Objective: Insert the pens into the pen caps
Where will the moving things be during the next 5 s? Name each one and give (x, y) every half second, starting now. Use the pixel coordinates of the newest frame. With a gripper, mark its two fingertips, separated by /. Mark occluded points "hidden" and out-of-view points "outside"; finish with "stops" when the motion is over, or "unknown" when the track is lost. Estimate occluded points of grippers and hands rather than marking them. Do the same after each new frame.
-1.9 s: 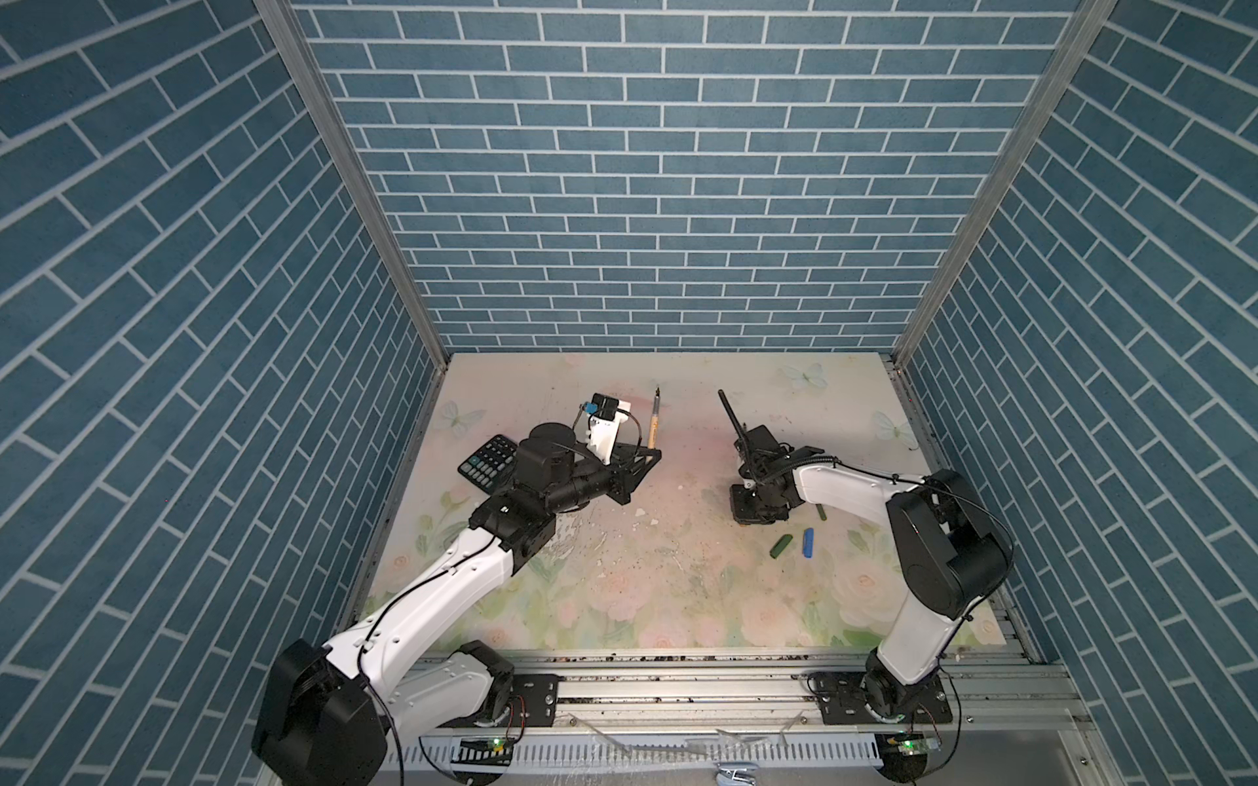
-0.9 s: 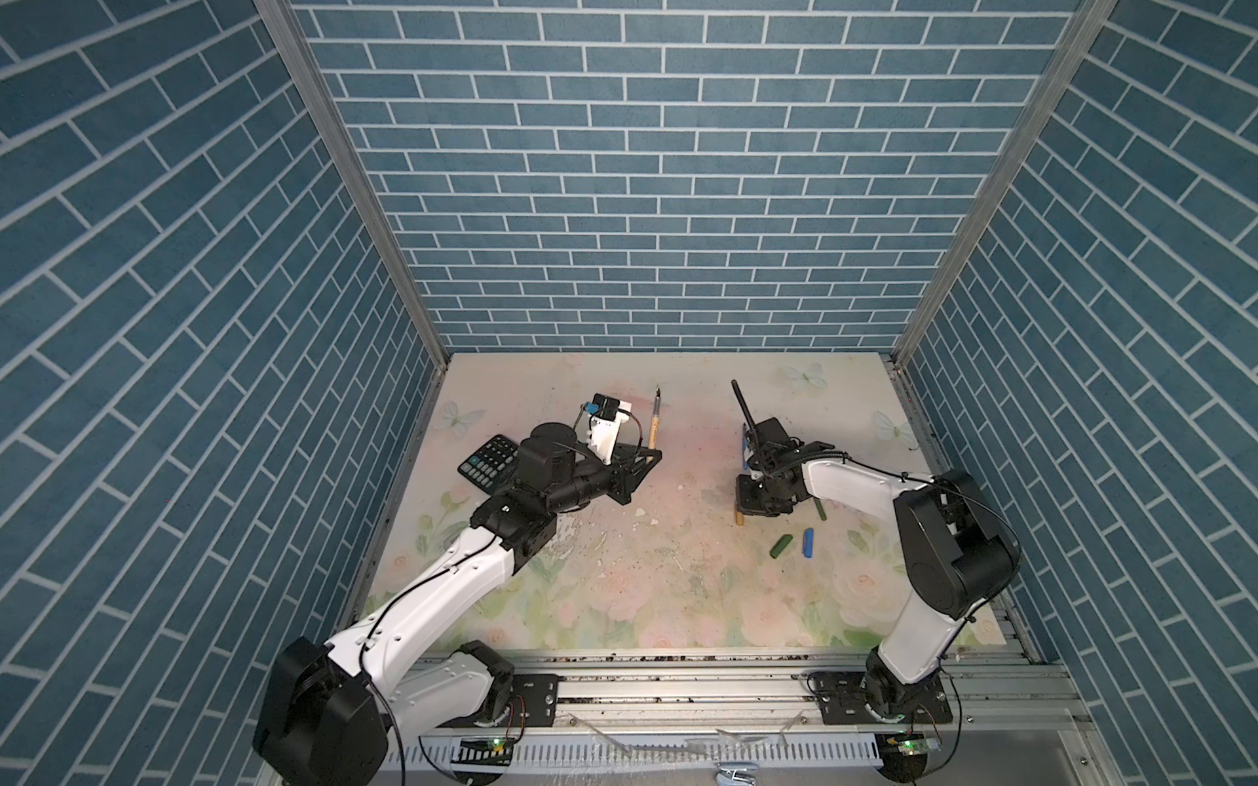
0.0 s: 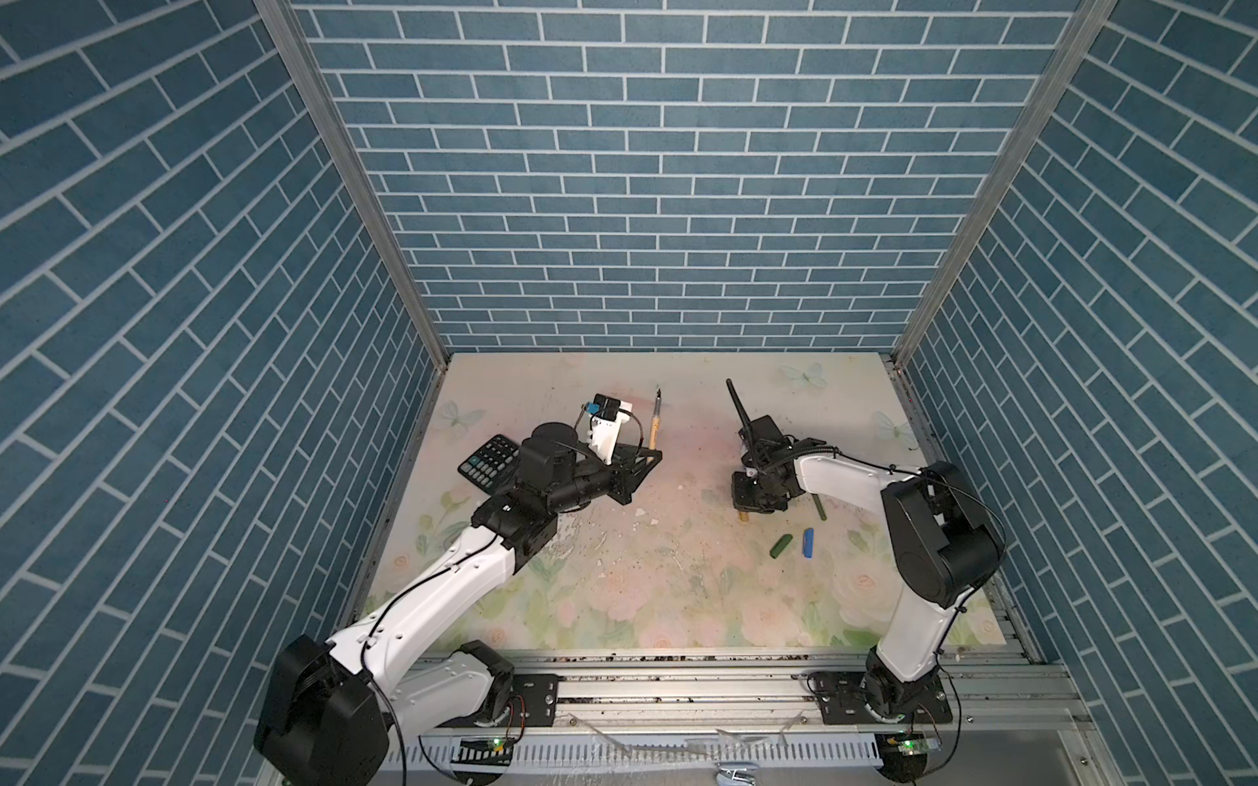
orange pen: (655, 422) (655, 422) (657, 425) (658, 426) (659, 426) (667, 431) (694, 453) (702, 466) stops
orange pen cap: (743, 511) (741, 509) (742, 509) (744, 508) (745, 507) hidden (754, 403) (736, 406) (730, 411) (725, 415) (723, 420)
robot's left gripper: (659, 453)/(662, 455) (659, 453)/(662, 455) (660, 454)/(663, 456) (662, 456)/(665, 458) (662, 457)/(665, 458) (667, 457)/(671, 459) (694, 485)/(697, 488) (697, 493)/(700, 497) stops
robot's right gripper: (735, 506)/(744, 507) (729, 495)/(737, 497) (738, 494)/(746, 495) (738, 502)/(745, 503) (738, 501)/(744, 501) (749, 450)/(754, 451) (748, 390)/(752, 390) (732, 395)/(736, 394) (729, 401)/(732, 401) (724, 403)/(727, 402) (722, 410)/(725, 410)

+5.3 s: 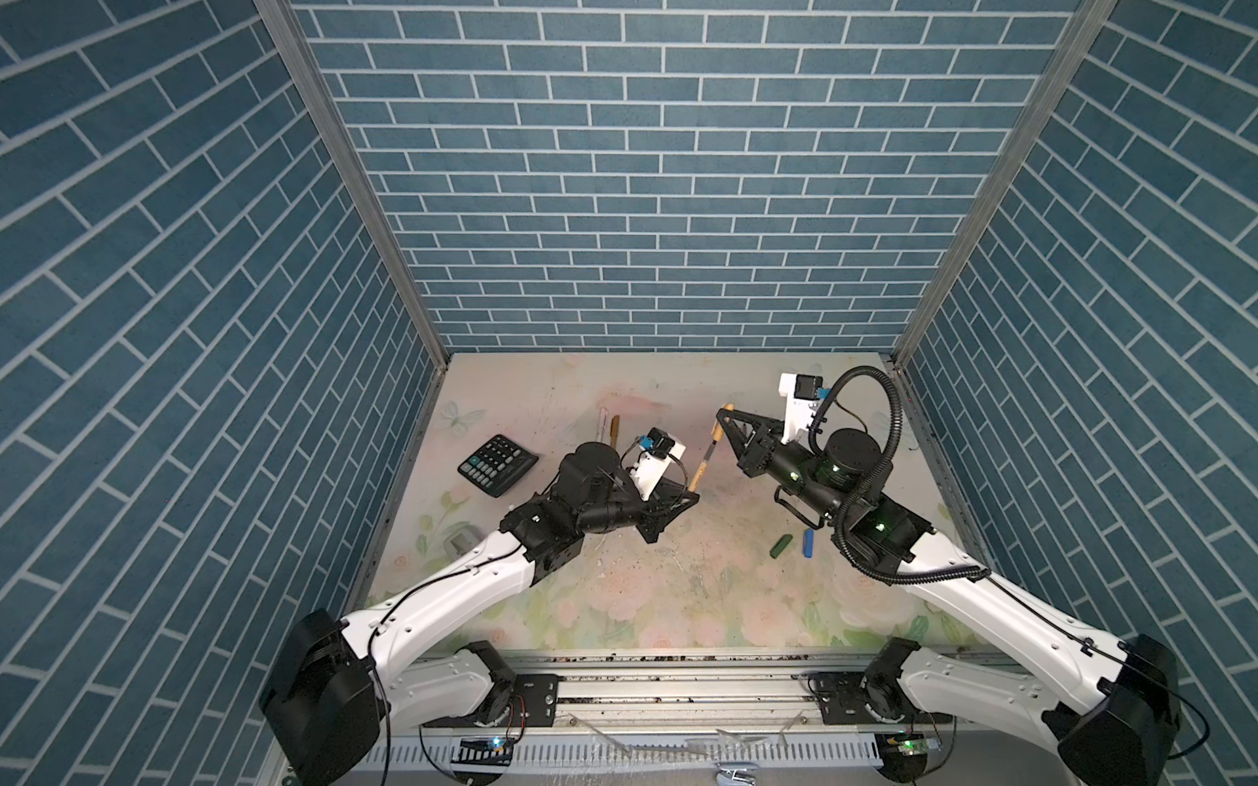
orange pen: (702, 468) (700, 464) (706, 444) (701, 422) (695, 410) stops
orange pen cap: (721, 422) (714, 430) (718, 413) (711, 393) (703, 384) stops
robot's left gripper: (696, 495)/(699, 499) (696, 490)/(699, 493) (703, 467)/(706, 470) (698, 441)/(701, 444) stops
robot's right gripper: (720, 413)/(723, 412) (713, 420)/(716, 420) (713, 406)/(716, 406) (697, 424)/(709, 421) (721, 393)/(738, 389) (703, 364)/(719, 362) (699, 364)/(706, 363) (684, 383)/(697, 380) (699, 367)/(715, 363) (693, 361)/(710, 358) (695, 362)/(700, 361)

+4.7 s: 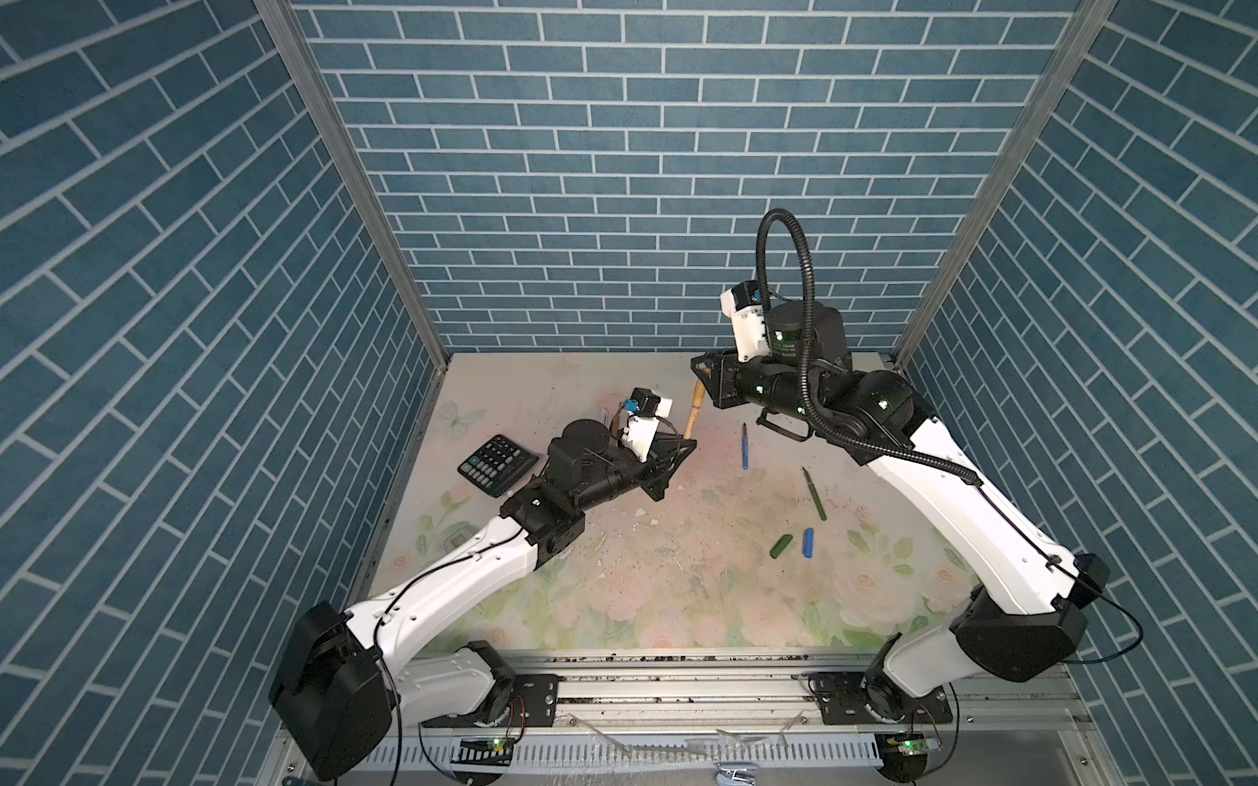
orange pen: (692, 413) (688, 411) (694, 401) (699, 405) (678, 377) (668, 387) hidden hidden hidden (653, 448) (653, 448)
orange pen cap: (700, 389) (694, 387) (700, 375) (707, 379) (680, 350) (670, 367) hidden hidden hidden (655, 426) (655, 426)
robot's left gripper: (692, 440)/(696, 443) (688, 437)/(691, 440) (690, 424)/(693, 427) (694, 427)/(697, 429) (682, 406)/(685, 409) (667, 421)/(671, 421) (645, 458)/(649, 457) (643, 458)/(654, 457) (649, 433)/(665, 431) (646, 403)/(669, 404) (647, 414)/(664, 410)
robot's right gripper: (694, 362)/(706, 360) (690, 362)/(695, 361) (697, 353)/(702, 352) (704, 360)/(709, 360) (700, 368)/(721, 364) (776, 444)/(798, 441) (809, 484)/(832, 485) (826, 496)/(850, 497) (823, 497)/(850, 499) (806, 493)/(831, 495) (776, 492)/(801, 496)

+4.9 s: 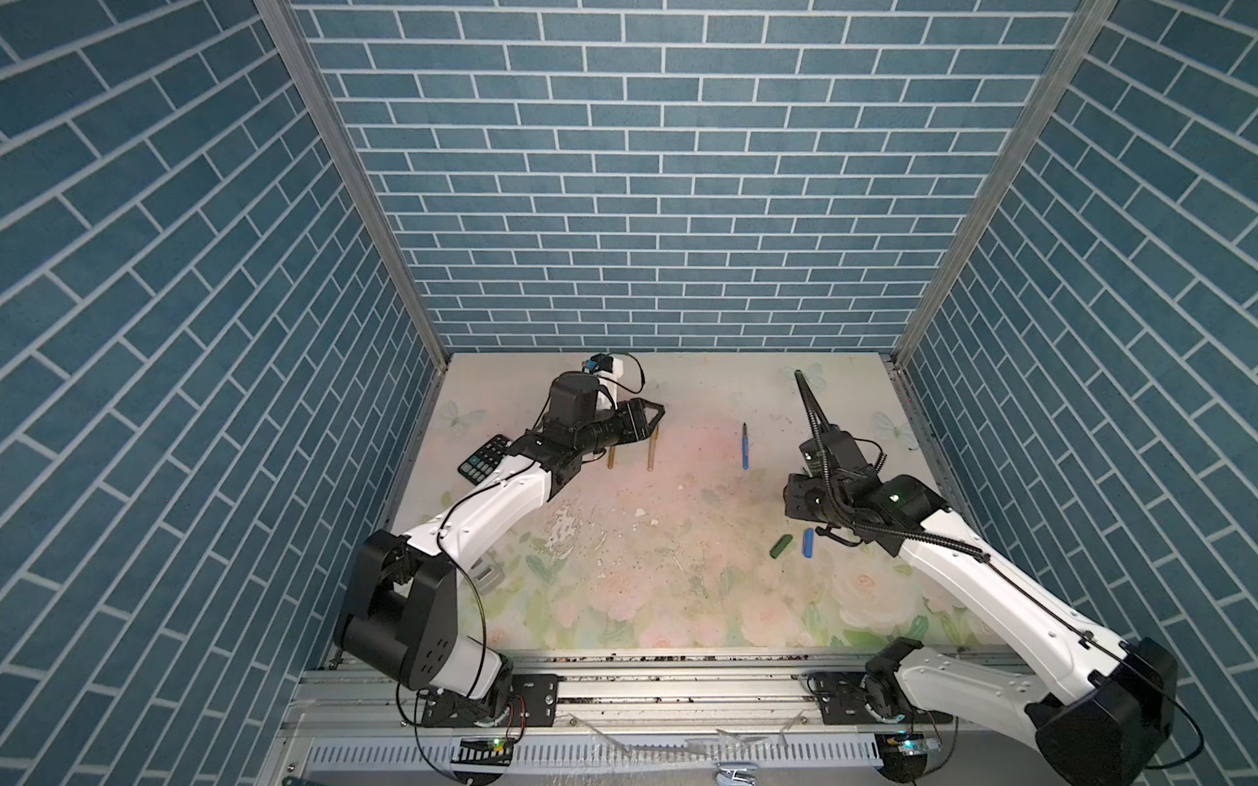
blue pen: (745, 446) (745, 446) (745, 446) (745, 446) (745, 446) (745, 446) (745, 446) (746, 447) (749, 427) (737, 414) (727, 412)
robot's left gripper: (647, 411)/(665, 408) (647, 412)/(663, 407) (656, 412)/(670, 407) (659, 404)/(674, 403) (675, 413)/(689, 413) (682, 416)/(696, 417) (681, 416)/(695, 417) (679, 415)/(693, 416) (681, 416)/(696, 419) (691, 427)/(708, 432) (710, 432)/(721, 438)
robot's right gripper: (785, 492)/(809, 496) (770, 488)/(788, 491) (757, 456)/(763, 457) (742, 439)/(755, 441) (744, 432)/(758, 434) (741, 436)/(753, 437) (742, 436)/(749, 437) (744, 435)/(748, 435) (746, 412)/(750, 413) (734, 399)/(737, 399) (725, 398)/(728, 398)

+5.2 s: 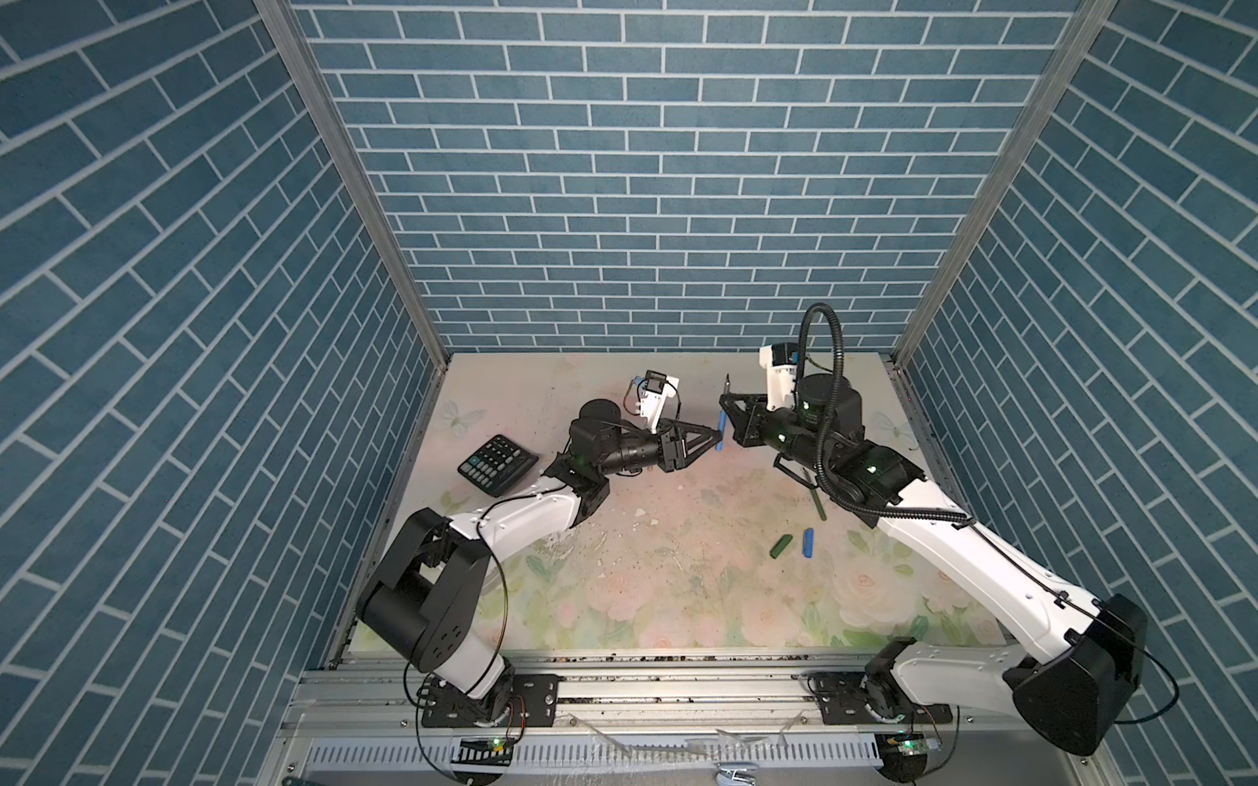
blue pen: (723, 413) (719, 411) (715, 413) (715, 413) (723, 426) (731, 440) (753, 462) (753, 462) (753, 462) (753, 462) (740, 454)
blue pen cap: (808, 542) (808, 542) (808, 542) (808, 542) (808, 542) (808, 542) (808, 542) (808, 542) (810, 542) (810, 538) (806, 511)
robot's left gripper: (713, 432)/(721, 436) (719, 436)/(724, 440) (721, 439)/(723, 441) (720, 439)/(722, 440) (705, 430)/(709, 432) (728, 461)/(731, 465) (747, 483)/(750, 488) stops
robot's right gripper: (722, 399)/(726, 398) (718, 397)/(721, 397) (714, 400)/(717, 400) (712, 400)/(719, 400) (760, 418)/(772, 419) (811, 514)/(822, 517) (812, 538)/(821, 541) (809, 540)/(818, 543) (807, 540)/(815, 543) (807, 538)/(813, 540) (811, 514)/(816, 515)

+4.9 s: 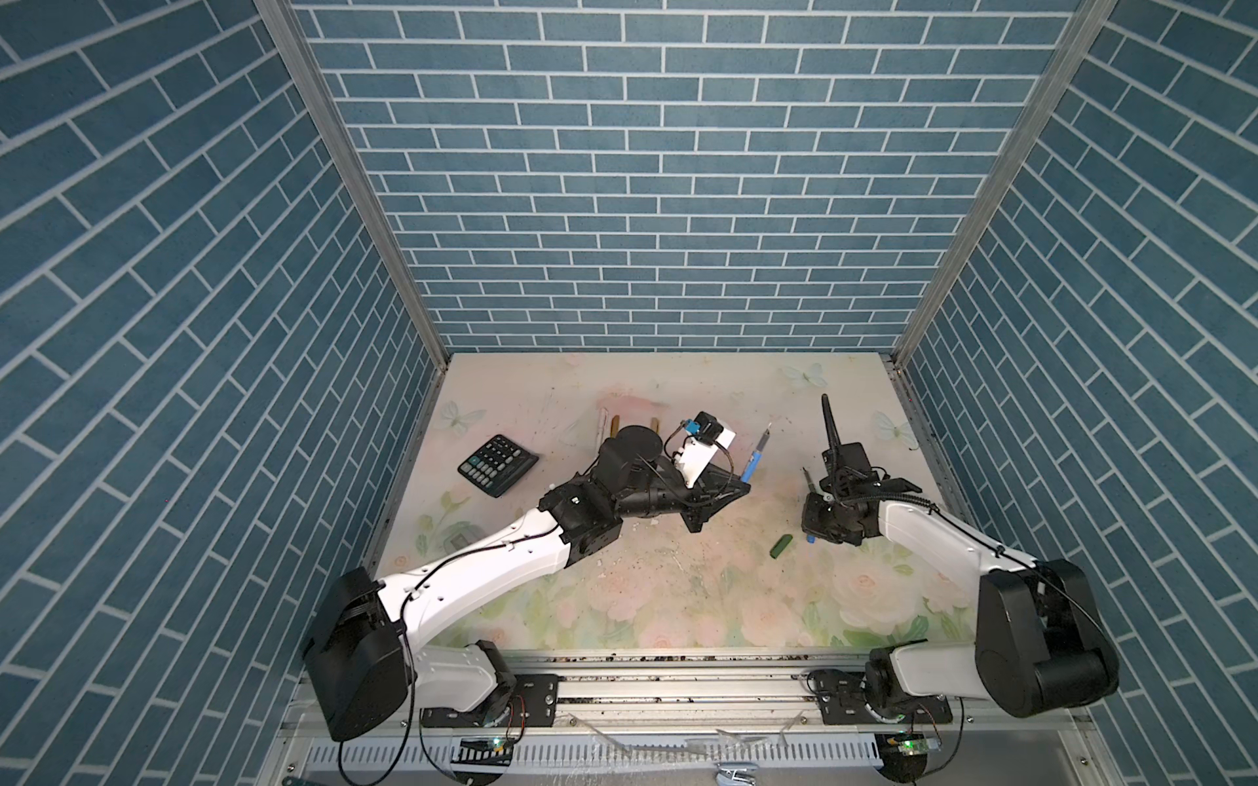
blue pen: (753, 462) (703, 434) (697, 435) (706, 441) stops
blue pen cap: (812, 529) (790, 462) (761, 402) (736, 386) (730, 382) (726, 384) (723, 390) (723, 397) (719, 408) stops
robot's left gripper: (747, 485)/(750, 489) (696, 456)/(701, 459) (694, 454)/(699, 457) (705, 462)/(709, 465) stops
robot's right gripper: (809, 526)/(814, 528) (794, 462)/(798, 463) (762, 386)/(767, 386) (729, 381)/(733, 379) (725, 378)/(729, 377) (721, 379)/(725, 378) (719, 386)/(723, 384) (719, 395)/(723, 394) (712, 406)/(716, 405) (706, 418)/(714, 414) (708, 434)/(721, 429)

